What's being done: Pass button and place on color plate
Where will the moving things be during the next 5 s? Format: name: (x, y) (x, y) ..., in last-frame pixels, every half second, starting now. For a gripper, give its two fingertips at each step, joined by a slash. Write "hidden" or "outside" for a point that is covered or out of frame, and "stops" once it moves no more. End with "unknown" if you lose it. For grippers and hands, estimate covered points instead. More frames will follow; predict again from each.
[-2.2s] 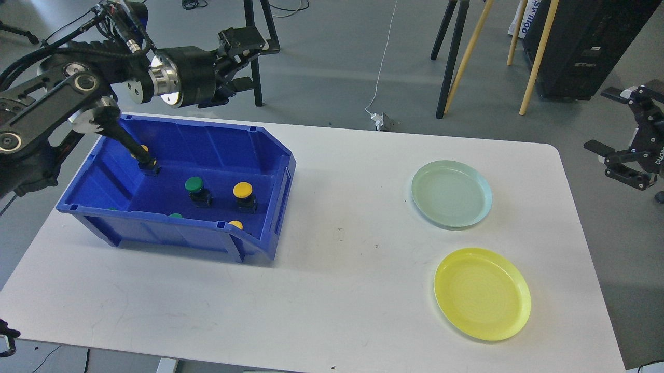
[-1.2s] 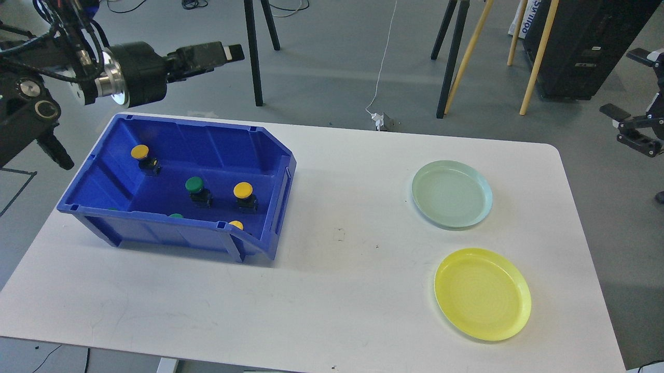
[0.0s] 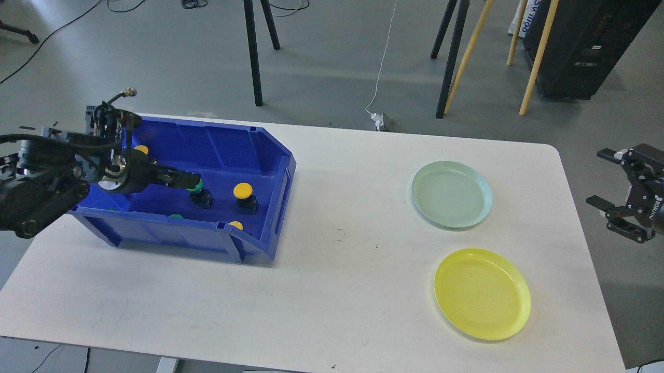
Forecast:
green push button: (198, 192) (198, 192) (198, 191) (198, 191) (195, 178) (195, 122) (292, 23) (410, 18) (440, 18) (457, 17) (455, 15)
robot's left gripper: (190, 186)/(154, 178) (208, 189)/(173, 181) (210, 192)/(181, 185) (197, 189)/(186, 186) (189, 175)/(178, 173) (184, 110)/(172, 110) (298, 3)/(291, 14) (404, 11)/(397, 25) (436, 11)/(427, 26) stops
robot's right gripper: (602, 153)/(590, 196) (600, 158)/(590, 200) (600, 159)/(590, 201) (599, 160)/(590, 202) (592, 160)/(583, 201) (573, 132)/(558, 173) (564, 67)/(537, 112) (510, 26)/(475, 76) (498, 8)/(461, 60) outside/(451, 35) outside/(452, 15)

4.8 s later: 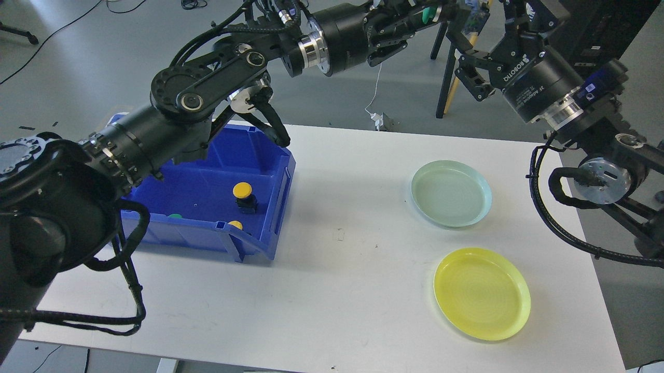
green push button: (455, 16) (453, 15) (464, 26) (480, 41) (495, 56) (466, 160) (459, 180) (454, 180) stops
robot's left gripper: (439, 8)/(432, 24) (439, 8)/(431, 24) outside/(415, 41) outside/(410, 43) outside/(335, 13) outside outside outside (247, 57)/(218, 67) (246, 173)/(215, 154) (251, 192)/(221, 175)
robot's right gripper: outside/(453, 23) (449, 5)/(445, 10) (447, 1)/(445, 5) outside/(451, 4) (498, 56)/(496, 60) (465, 164)/(465, 170) (464, 168)/(467, 190) (465, 161)/(466, 187) (521, 128)/(514, 160) (570, 123)/(561, 157) (570, 130)/(561, 164)

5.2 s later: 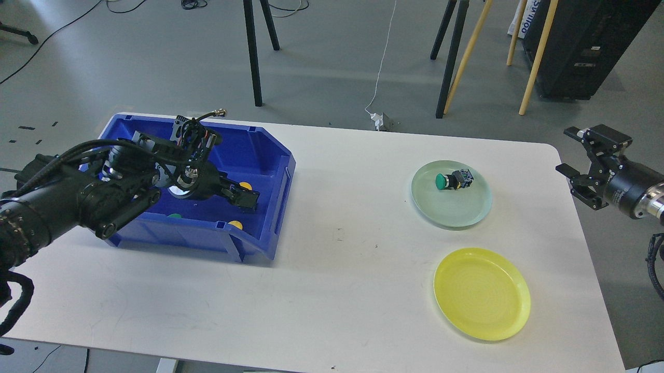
yellow push button: (245, 197) (245, 197) (246, 194) (249, 190) (252, 189) (251, 190) (251, 190) (251, 190) (251, 189) (244, 185) (236, 144)
robot's left gripper: (250, 197)/(219, 181) (248, 205)/(226, 193) (241, 202)/(227, 195) (240, 198)/(235, 196) (228, 187)/(206, 178) (224, 205)/(199, 191) (250, 202)/(226, 187) (251, 196)/(227, 181) (257, 192)/(241, 183) (250, 184)/(242, 180) (228, 153)/(220, 150)
robot's right gripper: (568, 132)/(559, 165) (564, 134)/(556, 167) (563, 137)/(555, 171) (560, 138)/(552, 171) (560, 136)/(552, 170) (562, 135)/(554, 168) (563, 135)/(555, 169) (563, 136)/(555, 169) (562, 138)/(554, 171) (561, 139)/(554, 172) (554, 136)/(547, 169)

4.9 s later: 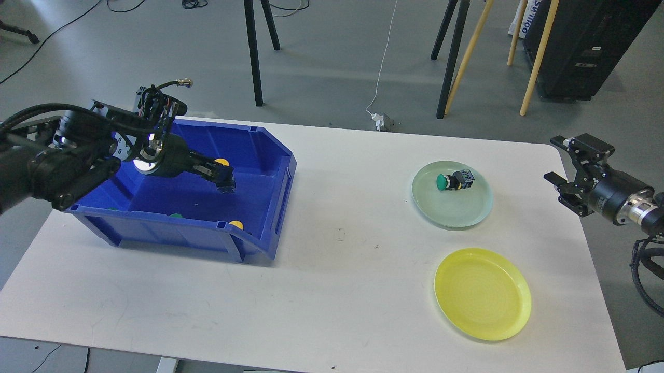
yellow push button: (224, 175) (270, 52) (357, 17) (397, 34) (417, 22) (427, 14) (431, 14) (431, 13) (419, 56) (391, 242) (476, 213)
robot's left gripper: (221, 169)/(213, 165) (251, 37)/(245, 41) (354, 14)/(350, 22) (384, 30)/(380, 38) (400, 12)/(396, 21) (410, 7)/(405, 17) (413, 8)/(409, 17) (413, 7)/(408, 18) outside/(391, 37) outside/(390, 36) outside
robot's right gripper: (555, 140)/(548, 173) (529, 104)/(518, 138) (491, 36)/(472, 76) (472, 7)/(447, 53) (460, 8)/(434, 56) outside/(433, 39) outside/(429, 22) outside/(429, 12) outside/(429, 9) outside/(433, 11) (491, 143)/(489, 155)

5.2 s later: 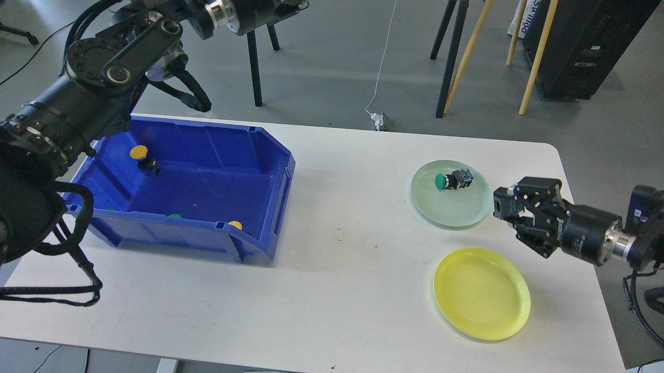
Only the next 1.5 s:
yellow push button: (506, 203) (505, 271) (501, 280) (499, 284)
robot's right gripper: (496, 213)/(496, 226) (501, 283)/(510, 311) (513, 248)/(520, 285) (615, 68)/(597, 113)

